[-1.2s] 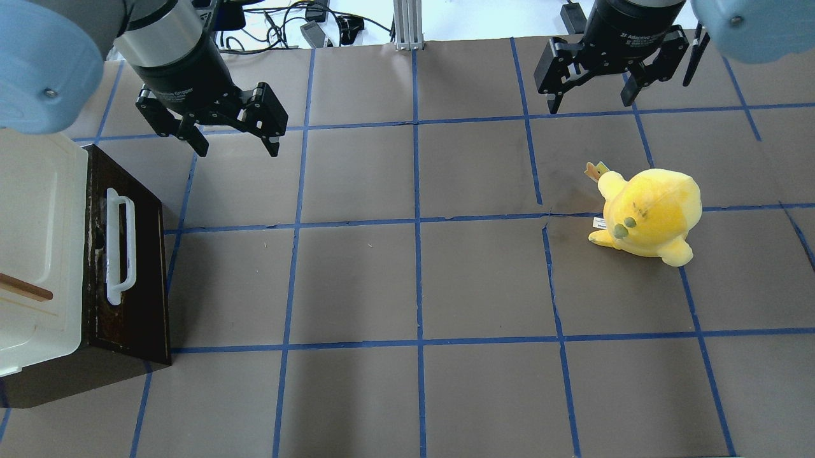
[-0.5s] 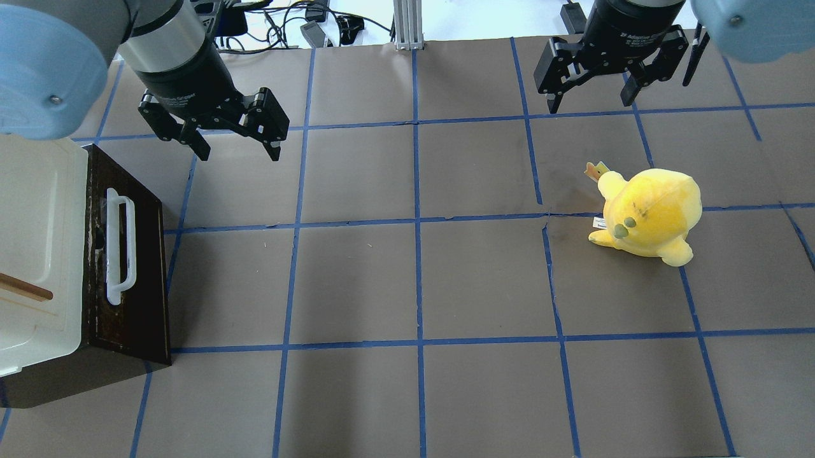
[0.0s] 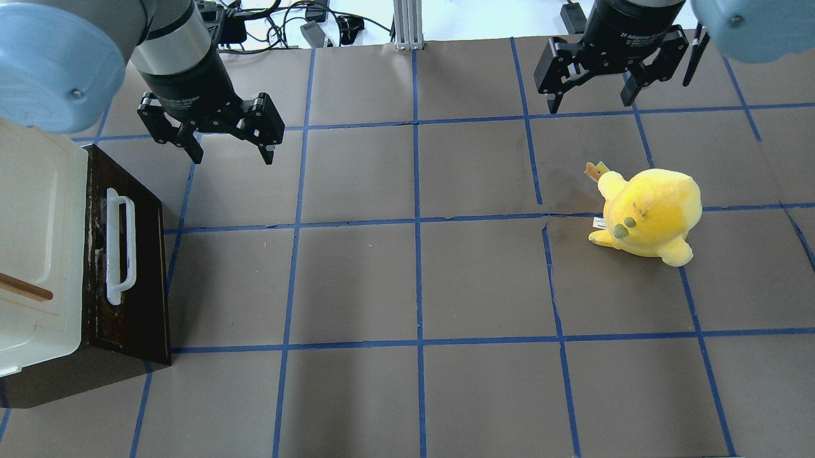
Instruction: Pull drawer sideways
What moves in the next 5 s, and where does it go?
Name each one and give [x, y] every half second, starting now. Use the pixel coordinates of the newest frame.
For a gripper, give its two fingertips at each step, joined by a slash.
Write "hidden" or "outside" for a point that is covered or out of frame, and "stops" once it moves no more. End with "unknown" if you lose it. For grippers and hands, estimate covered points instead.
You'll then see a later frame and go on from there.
dark wooden drawer with white handle: [79, 254] [79, 254] [79, 254] [79, 254] [79, 254] [79, 254] [79, 254] [79, 254] [81, 254] [88, 253] [96, 252]
robot's left gripper: [202, 160]/[267, 160] [178, 160]/[242, 180] [162, 169]/[211, 207] [152, 187]/[191, 225] [148, 204]/[185, 234] [123, 216]/[158, 247] [105, 219]/[139, 249] [108, 229]/[126, 244] [114, 234]/[124, 241] [120, 232]/[129, 240] [131, 223]/[140, 231]

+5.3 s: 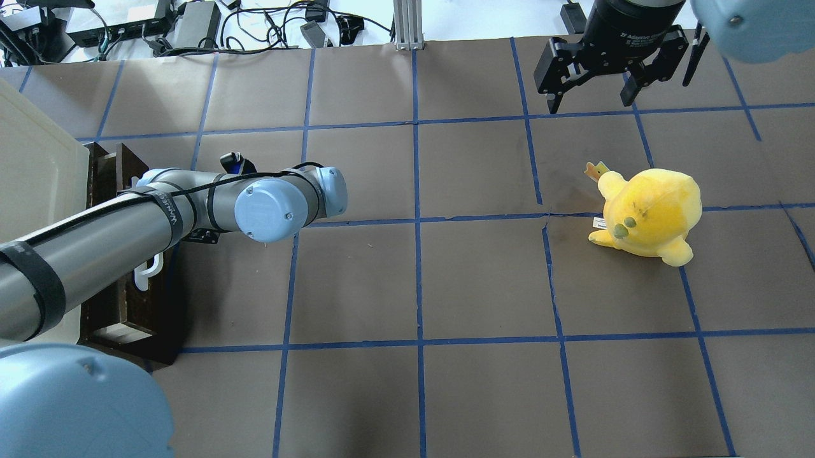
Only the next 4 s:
dark wooden drawer with white handle: [102, 251] [110, 249] [119, 248] [128, 246] [135, 245] [140, 247] stops
robot's left gripper: [139, 219]/[147, 227] [148, 216]/[156, 224] [157, 215]/[165, 222] [168, 210]/[175, 218] [174, 208]/[182, 217] [168, 198]/[202, 225] [186, 190]/[243, 211] [208, 187]/[276, 190] [213, 169]/[280, 165]

